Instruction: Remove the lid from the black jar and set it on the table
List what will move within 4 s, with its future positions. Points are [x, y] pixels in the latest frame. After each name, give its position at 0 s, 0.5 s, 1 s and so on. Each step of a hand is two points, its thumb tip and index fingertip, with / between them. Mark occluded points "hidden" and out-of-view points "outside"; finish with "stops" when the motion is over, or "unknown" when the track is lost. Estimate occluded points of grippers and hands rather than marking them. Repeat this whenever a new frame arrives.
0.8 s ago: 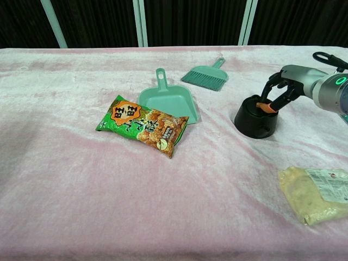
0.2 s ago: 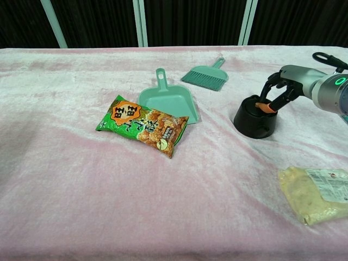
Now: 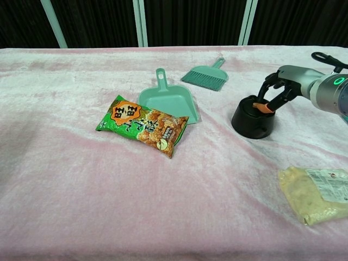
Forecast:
black round lid with wooden knob: [256, 108] [252, 107] [263, 83] [293, 78] [296, 86] [293, 99] [291, 107] stops
five-fingered robot hand: [257, 105]/[258, 102] [253, 103]/[254, 99] [265, 79]/[266, 75] [295, 74]/[297, 70] [297, 83]/[299, 79] [293, 96]/[294, 92] [292, 101]/[294, 84] [293, 97]/[299, 61] outside

